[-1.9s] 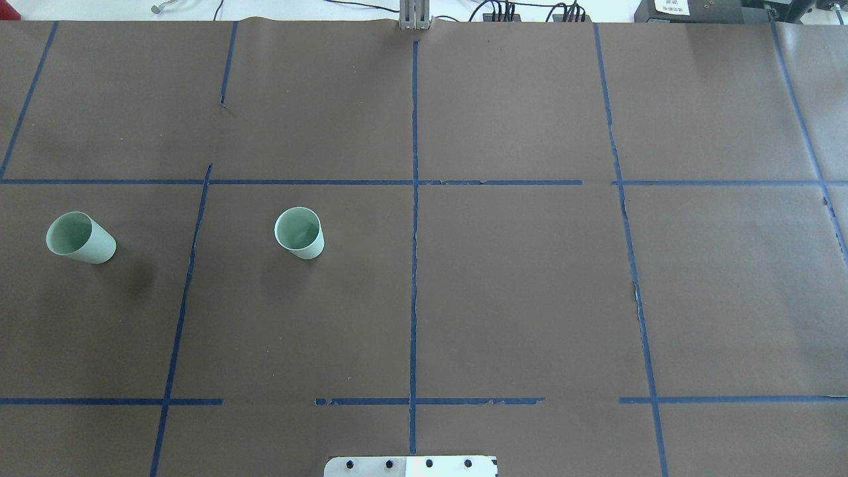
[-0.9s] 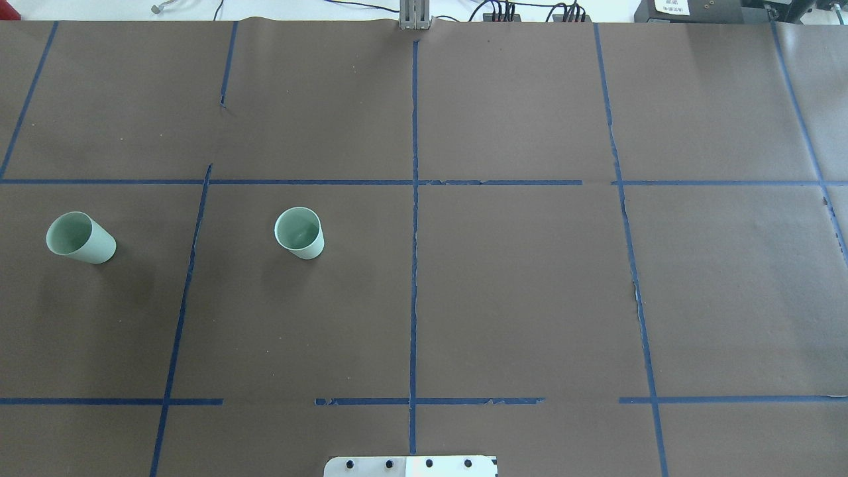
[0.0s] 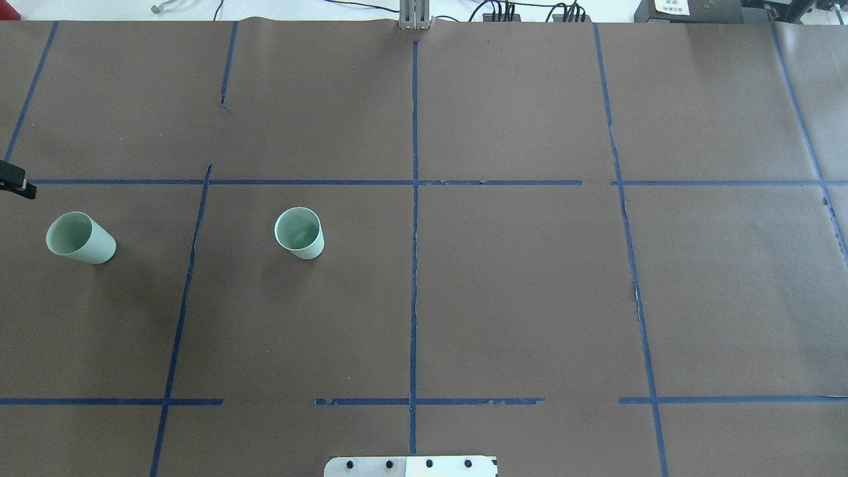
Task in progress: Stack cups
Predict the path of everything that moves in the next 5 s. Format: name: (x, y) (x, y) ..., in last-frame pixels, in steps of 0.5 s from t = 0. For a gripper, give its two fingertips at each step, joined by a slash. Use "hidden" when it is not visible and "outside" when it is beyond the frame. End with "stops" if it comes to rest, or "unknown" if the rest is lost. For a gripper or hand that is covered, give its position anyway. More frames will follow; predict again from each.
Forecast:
pale green cup: (81, 237) (81, 237) (81, 237) (81, 237) (81, 236) (79, 229) (47, 191) (70, 144) (170, 157) (265, 195) (282, 205)
black robot gripper: (34, 193)/(0, 204) (65, 214)/(11, 219) (73, 222)/(20, 226) (82, 232)/(31, 235) (82, 238)/(49, 239) (67, 231)/(59, 233) (30, 195)/(21, 197) (49, 149)/(40, 152) (150, 162)/(141, 167) (250, 202)/(242, 207) (266, 212)/(258, 217)

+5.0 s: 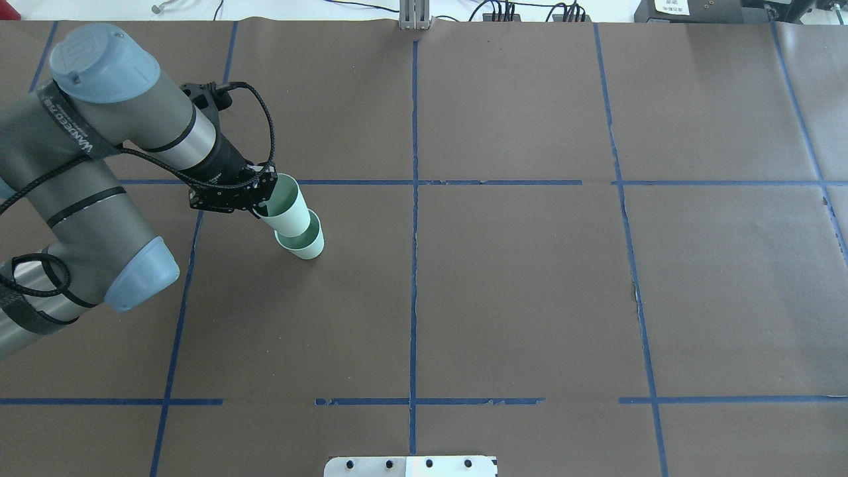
pale green cup: (282, 205) (293, 224) (297, 231) stops
black robot gripper: (266, 212)/(258, 217) (276, 219)/(262, 225) (270, 187)/(229, 201) (189, 115)/(128, 132) (56, 94)/(0, 109) outside outside outside outside outside outside

